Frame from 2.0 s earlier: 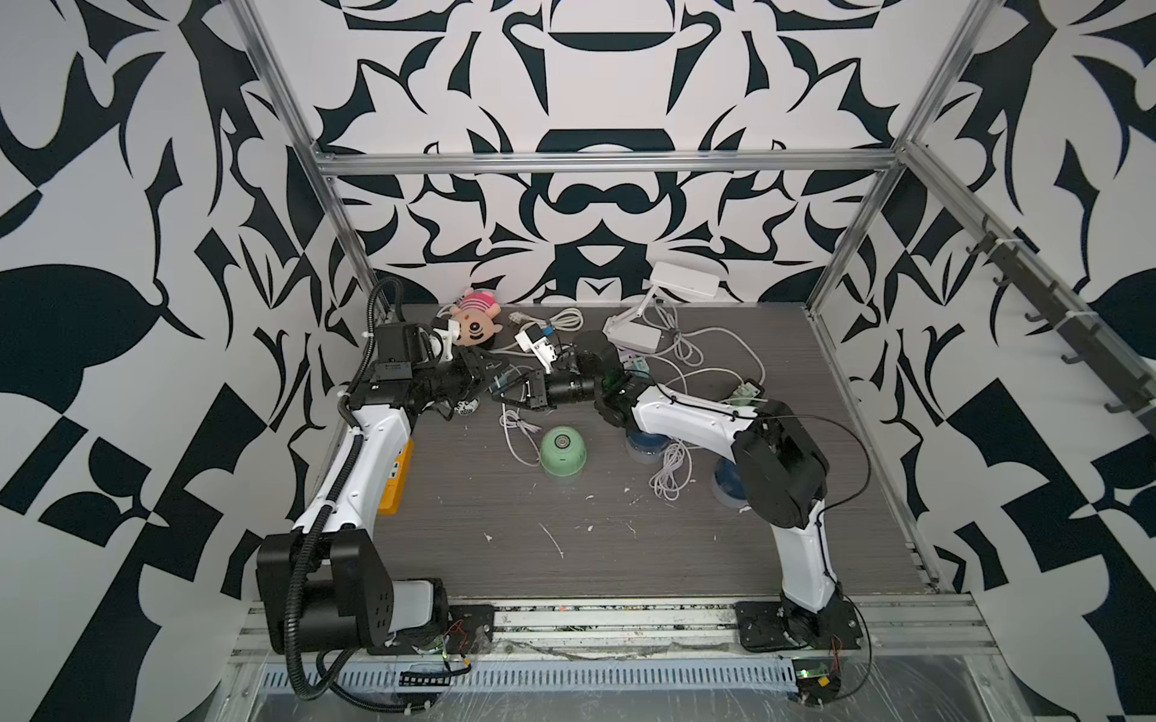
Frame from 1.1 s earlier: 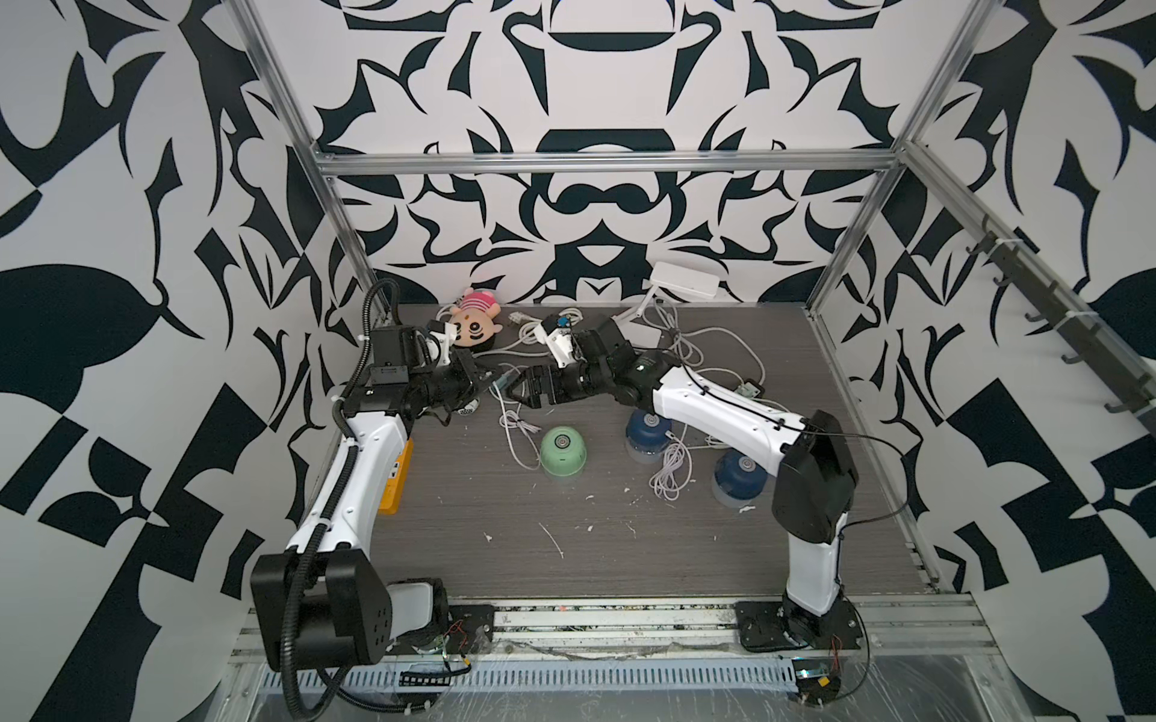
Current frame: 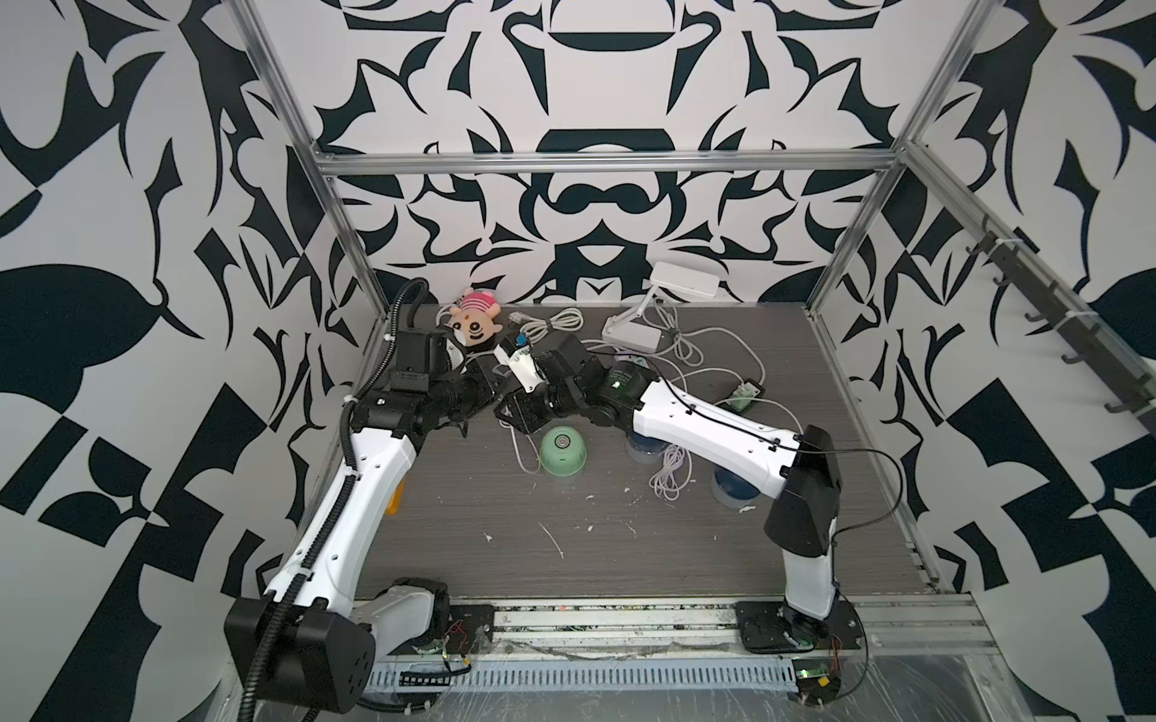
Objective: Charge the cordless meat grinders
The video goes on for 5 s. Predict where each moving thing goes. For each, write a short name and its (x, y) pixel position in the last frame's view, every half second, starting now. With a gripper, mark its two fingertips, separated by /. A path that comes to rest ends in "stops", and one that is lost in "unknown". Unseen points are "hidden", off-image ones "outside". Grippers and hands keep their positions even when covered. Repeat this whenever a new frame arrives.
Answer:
robot's left gripper: (501, 383)/(503, 382) (501, 385)/(502, 384) (496, 385)/(507, 376) (498, 387)/(506, 381) (502, 390)/(503, 390) (503, 390)/(504, 390) (502, 390)/(503, 390) (502, 390)/(503, 390) (502, 391)/(503, 390) (502, 392)/(503, 391) (470, 393)/(494, 375)
robot's right gripper: (498, 412)/(509, 405) (500, 401)/(500, 401) (502, 401)/(503, 401) (503, 404)/(503, 404) (502, 408)/(507, 406) (501, 408)/(510, 404) (503, 402)/(511, 399) (503, 403)/(510, 399) (503, 404)/(508, 401) (504, 405)/(506, 404) (509, 381)/(510, 381)

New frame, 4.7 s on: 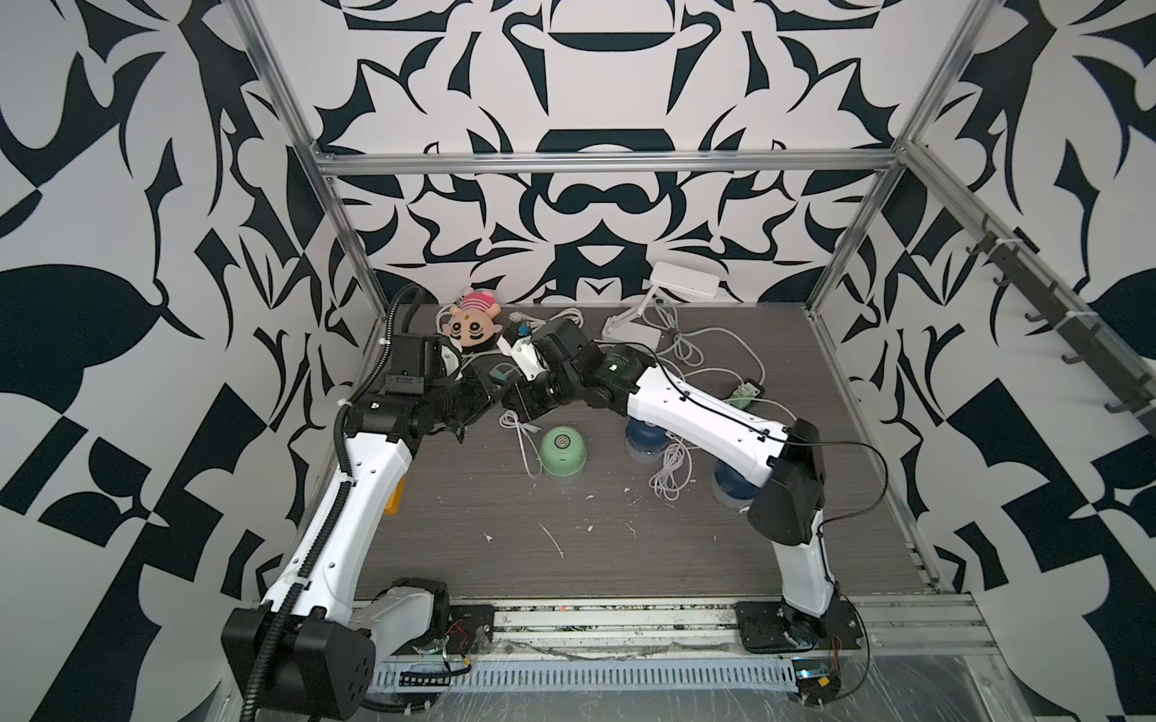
white charging cable: (518, 424) (536, 411) (555, 397) (566, 394) stops
robot's left gripper: (497, 395)/(507, 388) (454, 391)/(484, 371) (468, 409)/(505, 386) (512, 417)/(548, 400) (536, 424)/(570, 410) (546, 449)/(579, 433) (547, 452)/(582, 440) (525, 433)/(568, 432) (521, 480)/(562, 488) (545, 487)/(585, 507) (554, 471)/(594, 491)
robot's right gripper: (505, 405)/(505, 404) (525, 346)/(526, 346) (623, 304)/(624, 304) (600, 406)/(601, 406) (592, 430)/(593, 430) (606, 435)/(607, 435) (607, 436)/(608, 436) (607, 441)/(608, 441) (595, 446)/(596, 446) stops

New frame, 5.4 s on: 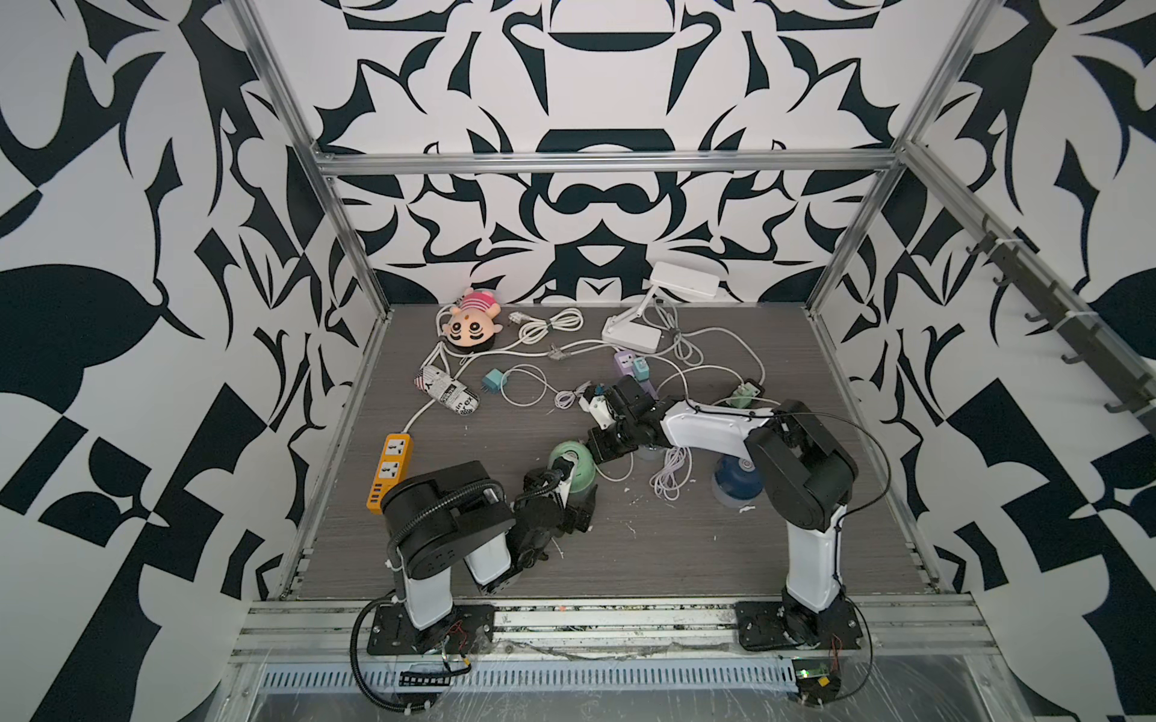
green meat grinder: (573, 467) (577, 472) (581, 477) (582, 479) (578, 475) (574, 471) (564, 451) (552, 427) stops
robot's left gripper: (554, 465)/(594, 484) (551, 461)/(590, 479) (557, 463)/(597, 483) (561, 473)/(601, 494) (553, 465)/(593, 485) (558, 464)/(592, 483) (551, 439)/(589, 455) (526, 415)/(566, 431) stops
robot's right gripper: (587, 454)/(587, 454) (584, 456)/(585, 455) (590, 445)/(590, 445) (596, 443)/(596, 443) (582, 448)/(582, 448) (580, 445)/(581, 445) (598, 431)/(598, 431) (601, 425)/(601, 425) (587, 443)/(587, 442) stops

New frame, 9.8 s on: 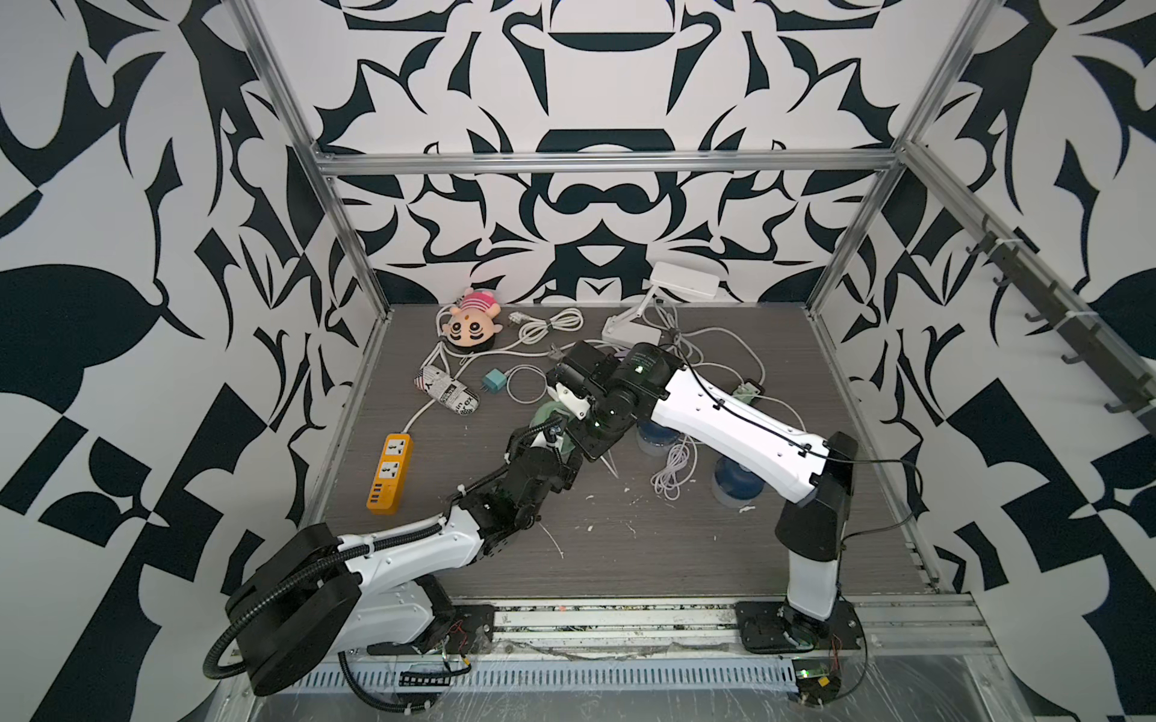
green meat grinder: (555, 430) (565, 439) (578, 464) (594, 460) stops
robot's left gripper: (537, 427)/(576, 443) (546, 437)/(584, 456) (560, 462)/(594, 481) (575, 457)/(614, 476) (560, 478)/(600, 498) (549, 482)/(594, 497) (515, 449)/(566, 451) (488, 371)/(513, 369) (480, 372)/(501, 372) (492, 375)/(515, 373) (495, 388)/(523, 387)
robot's right gripper: (584, 444)/(585, 443) (581, 450)/(597, 436) (618, 426)/(640, 412) (616, 423)/(640, 410) (613, 424)/(640, 410) (616, 425)/(644, 411) (619, 415)/(642, 405) (611, 411)/(625, 407) (607, 423)/(620, 420) stops

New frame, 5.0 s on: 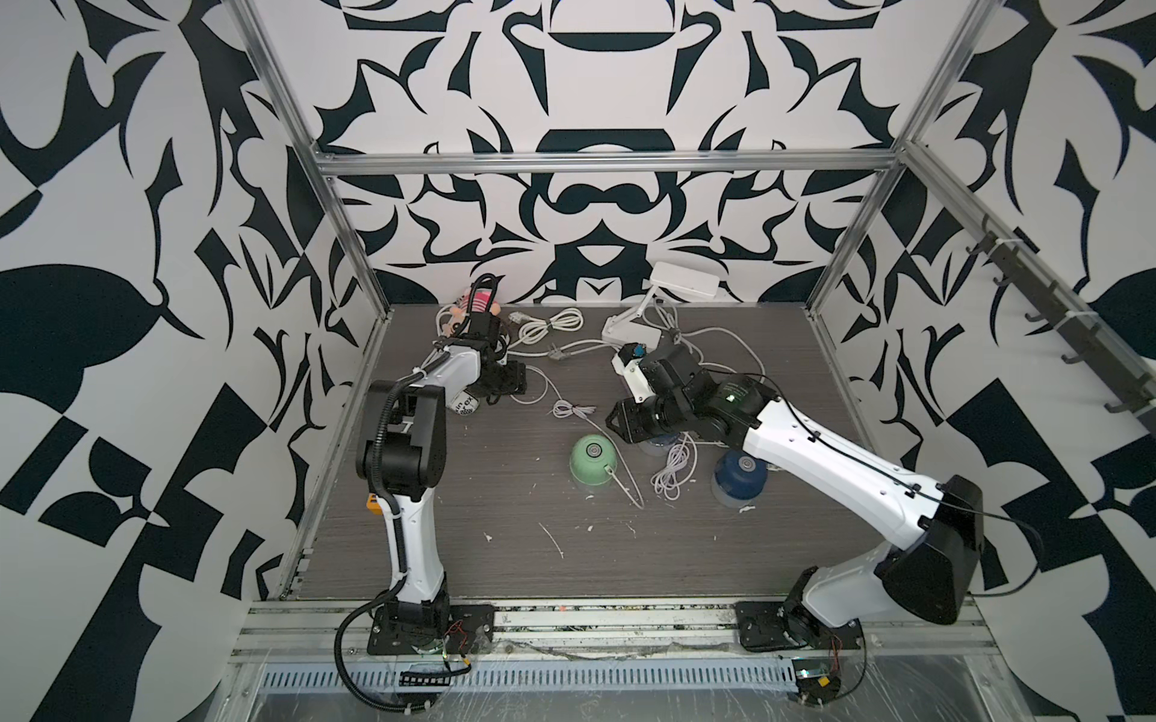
white charging cable: (574, 413) (574, 413) (576, 413) (580, 413) (582, 413) (582, 413) (582, 414) (584, 416) (588, 421) (592, 430) (594, 434)
robot's left gripper: (496, 388)/(523, 387) (475, 372)/(511, 374) (486, 379)/(519, 377) (511, 398)/(542, 395) (501, 391)/(528, 390) (509, 389)/(537, 393) (512, 392)/(534, 396) (512, 398)/(529, 401) (516, 391)/(533, 400) (537, 401)/(551, 416) (547, 405)/(560, 421)
robot's right gripper: (608, 423)/(619, 420) (594, 412)/(614, 406) (584, 408)/(602, 403) (585, 407)/(602, 402) (587, 404)/(605, 400) (589, 403)/(606, 399) (591, 402)/(607, 398) (594, 397)/(615, 393) (593, 359)/(614, 358) (569, 377)/(585, 376) (549, 410)/(558, 409)

